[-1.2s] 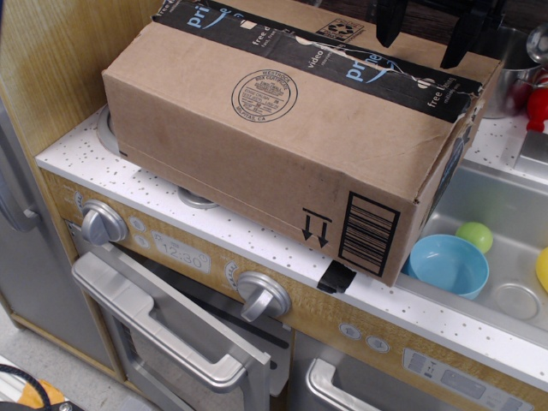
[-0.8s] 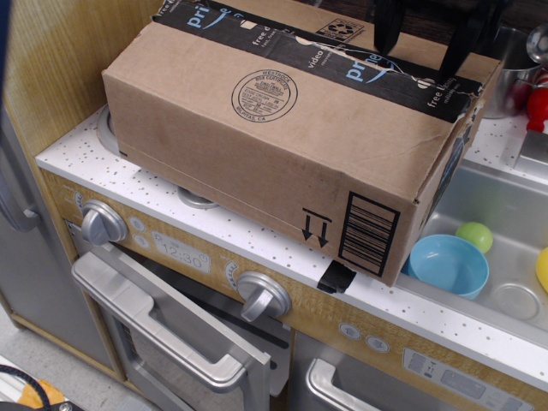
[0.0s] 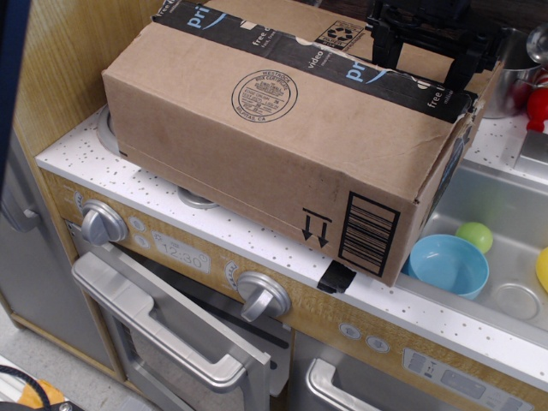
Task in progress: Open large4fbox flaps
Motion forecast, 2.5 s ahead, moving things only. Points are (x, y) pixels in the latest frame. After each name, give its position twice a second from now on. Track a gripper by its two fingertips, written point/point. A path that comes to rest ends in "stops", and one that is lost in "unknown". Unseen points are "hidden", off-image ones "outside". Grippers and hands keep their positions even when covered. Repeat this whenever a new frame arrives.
taped cardboard box flap: (286, 94) (281, 82) (272, 76) (256, 83) (233, 111) (219, 141)
black robot gripper: (381, 77)/(447, 98) (382, 76)/(452, 98) (365, 82)/(441, 105) (321, 99)/(402, 124) (276, 124)/(360, 147) (257, 160)/(338, 184)

